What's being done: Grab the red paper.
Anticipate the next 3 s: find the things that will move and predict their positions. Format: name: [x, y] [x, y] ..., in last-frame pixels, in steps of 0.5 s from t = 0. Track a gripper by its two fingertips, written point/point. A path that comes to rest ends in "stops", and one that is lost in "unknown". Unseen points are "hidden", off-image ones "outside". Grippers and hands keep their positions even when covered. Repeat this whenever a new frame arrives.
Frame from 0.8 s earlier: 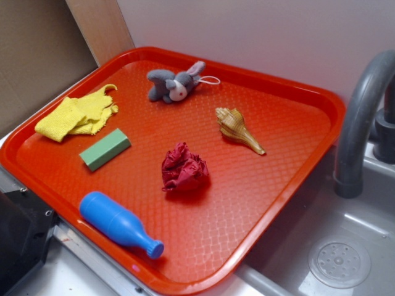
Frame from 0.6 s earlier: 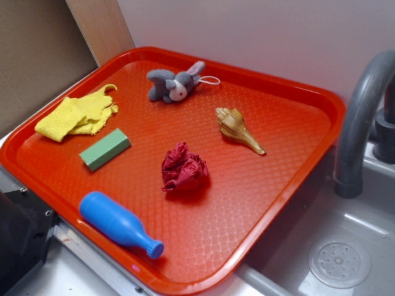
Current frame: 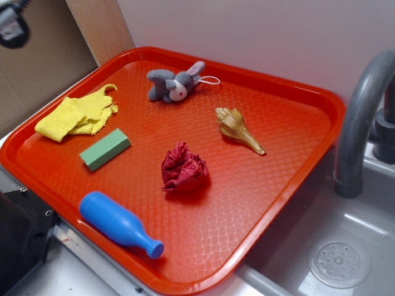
crumpled red paper: [184, 169] [184, 169] [184, 169] [184, 169] [184, 169] [149, 137] [128, 117]
robot's right gripper: [15, 16]/[28, 37] [105, 33]/[95, 67] [170, 106]/[142, 151] [179, 139]/[159, 184] [187, 152]/[177, 191] [170, 158]/[165, 191] [102, 73]/[117, 93]

